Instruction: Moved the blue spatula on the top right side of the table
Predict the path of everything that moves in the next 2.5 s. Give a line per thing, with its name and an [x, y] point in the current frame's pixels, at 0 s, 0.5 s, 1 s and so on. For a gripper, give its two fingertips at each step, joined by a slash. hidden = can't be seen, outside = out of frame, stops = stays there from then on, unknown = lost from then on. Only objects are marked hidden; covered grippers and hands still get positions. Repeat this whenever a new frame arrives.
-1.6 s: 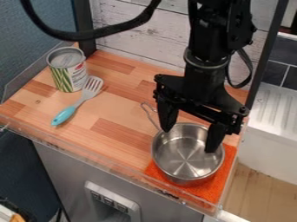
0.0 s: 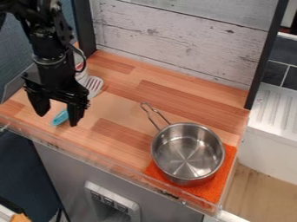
spatula with blue handle: [79, 101] [79, 101] [79, 101] [83, 93] [126, 63] [176, 73]
black robot gripper: [42, 115]/[73, 126] [47, 117]/[71, 125] [52, 119]/[69, 125] [61, 114]/[75, 117] [112, 80]/[127, 84] [162, 94]/[177, 98]

